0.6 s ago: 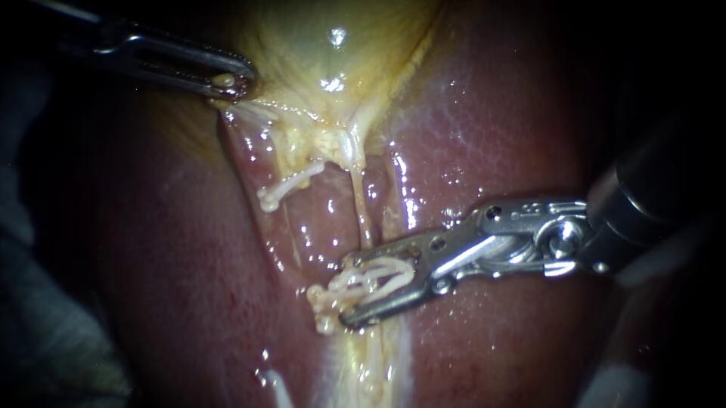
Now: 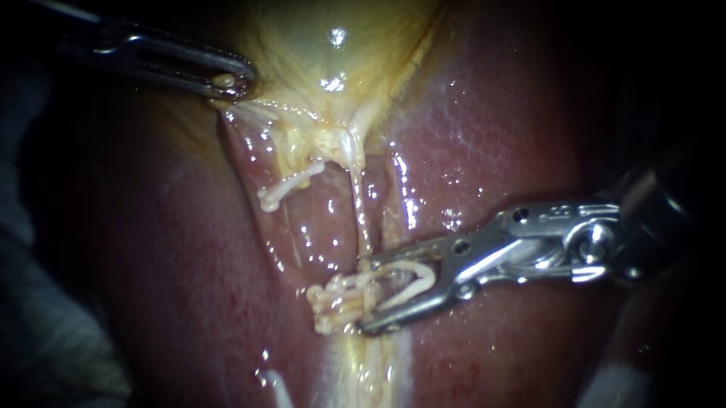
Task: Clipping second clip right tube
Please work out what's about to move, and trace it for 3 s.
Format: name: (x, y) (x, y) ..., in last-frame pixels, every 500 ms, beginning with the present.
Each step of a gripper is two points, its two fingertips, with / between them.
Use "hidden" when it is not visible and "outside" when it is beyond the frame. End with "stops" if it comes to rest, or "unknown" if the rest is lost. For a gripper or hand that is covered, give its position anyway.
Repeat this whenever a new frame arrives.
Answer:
white surgical clip: (398, 287) (430, 260) (414, 239) (387, 244) (366, 251) (356, 261) (351, 267)
right gripper: (364, 263)/(358, 329) (392, 239)/(391, 300) (380, 221)/(374, 273) (356, 227)/(347, 272) (334, 238)/(326, 277) (319, 251)/(317, 288) (311, 258)/(312, 295)

